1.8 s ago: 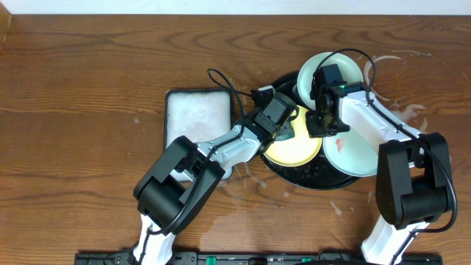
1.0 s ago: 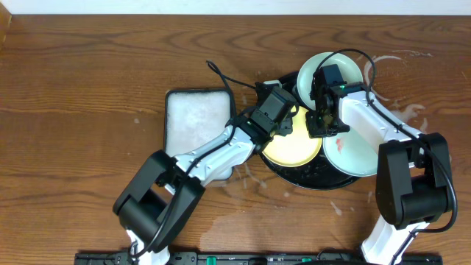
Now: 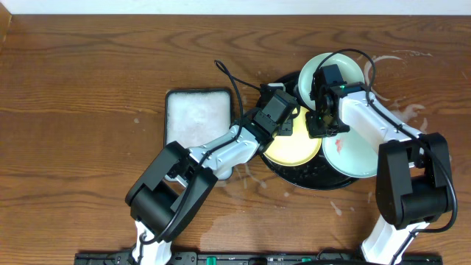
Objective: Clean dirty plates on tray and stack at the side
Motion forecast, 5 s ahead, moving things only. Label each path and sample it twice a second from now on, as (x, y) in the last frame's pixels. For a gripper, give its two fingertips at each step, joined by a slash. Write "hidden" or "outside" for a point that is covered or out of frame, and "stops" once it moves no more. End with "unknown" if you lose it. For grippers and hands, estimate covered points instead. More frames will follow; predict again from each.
yellow plate: (291, 136) (291, 136) (291, 136) (291, 136) (291, 136) (290, 135) (289, 136) (289, 136) (288, 137) (287, 130) (292, 123)
green and yellow sponge: (283, 126) (283, 127) (283, 129) (284, 133) (283, 138) (280, 140) (281, 131) (281, 132) (259, 122) (216, 114) (191, 113)
robot's left gripper: (273, 115)/(287, 115) (271, 116)/(285, 116) (272, 119)/(285, 119) (274, 125)/(282, 125) (283, 133)/(288, 132) (265, 139)/(270, 138) (266, 114)/(271, 112) (275, 134)/(280, 132) (252, 125)/(257, 124) (201, 108)/(207, 105) (171, 111)/(176, 108)
robot's right gripper: (319, 132)/(319, 132) (319, 132)/(319, 132) (319, 132)/(319, 132) (319, 132)/(319, 132) (319, 132)/(319, 132) (319, 132)/(319, 132) (319, 133)/(319, 133) (319, 133)/(319, 133) (319, 134)/(319, 134) (320, 126)/(320, 126) (332, 113)/(332, 113)

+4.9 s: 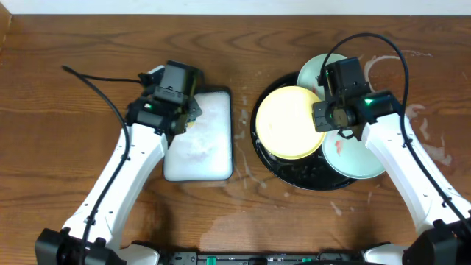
yellow plate: (291, 122) (292, 128) (293, 134) (293, 135) (293, 133) (293, 133) (290, 132) stops
green and yellow sponge: (188, 113) (200, 112) (212, 112) (241, 114) (275, 122) (284, 129) (273, 129) (277, 134) (281, 139) (271, 133) (269, 124)
robot's left gripper: (174, 111)/(179, 108) (172, 112)/(178, 109) (195, 113)/(200, 111) (237, 113)/(242, 111) (275, 128)/(280, 127) (281, 133)/(286, 131) (262, 125)/(267, 125) (271, 108)/(276, 107) (270, 136)/(275, 135) (258, 125)/(263, 124) (257, 112)/(263, 110)
robot's right gripper: (326, 115)/(326, 115) (340, 107)/(340, 107) (324, 129)/(324, 129) (326, 131)/(326, 131) (325, 128)/(325, 128) (325, 129)/(325, 129) (326, 133)/(326, 133) stops

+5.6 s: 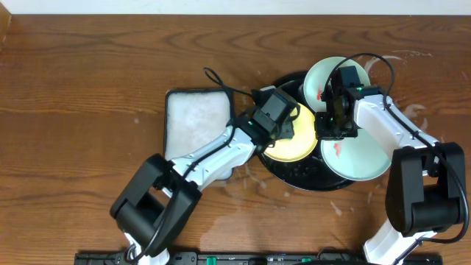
green and yellow sponge: (283, 129) (279, 133) (275, 137) (232, 107) (233, 110) (234, 113) (235, 116) (222, 119) (205, 123) (199, 130) (204, 136)
pale green plate with red smear: (356, 149) (356, 150) (355, 150) (352, 153) (353, 155) (354, 157) stops
robot's left gripper: (278, 124)/(283, 123) (283, 133)/(288, 131) (258, 129)/(263, 129) (211, 95)/(216, 92) (172, 110)/(177, 106) (213, 108)/(217, 106) (230, 114)/(235, 112) (220, 117)/(225, 115) (177, 124)/(182, 121) (190, 128)/(200, 123) (179, 122)/(204, 109)
robot's right gripper: (323, 135)/(323, 135) (323, 135)/(323, 135) (323, 135)/(323, 135) (316, 133)/(316, 133) (310, 120)/(318, 119) (312, 127)/(322, 126) (314, 127)/(329, 128) (305, 124)/(325, 126) (302, 123)/(324, 125) (295, 121)/(321, 123) (301, 112)/(334, 112)

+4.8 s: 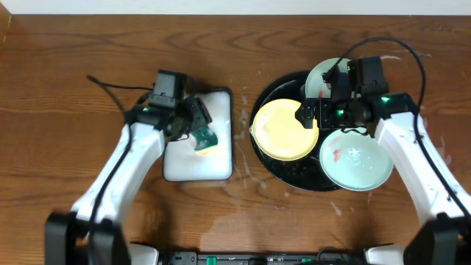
robot's left gripper: (185, 124)/(206, 112) (176, 129)/(202, 116) stops
robot's right gripper: (297, 114)/(329, 115) (306, 110)/(340, 109) (310, 111)/(345, 112) stops

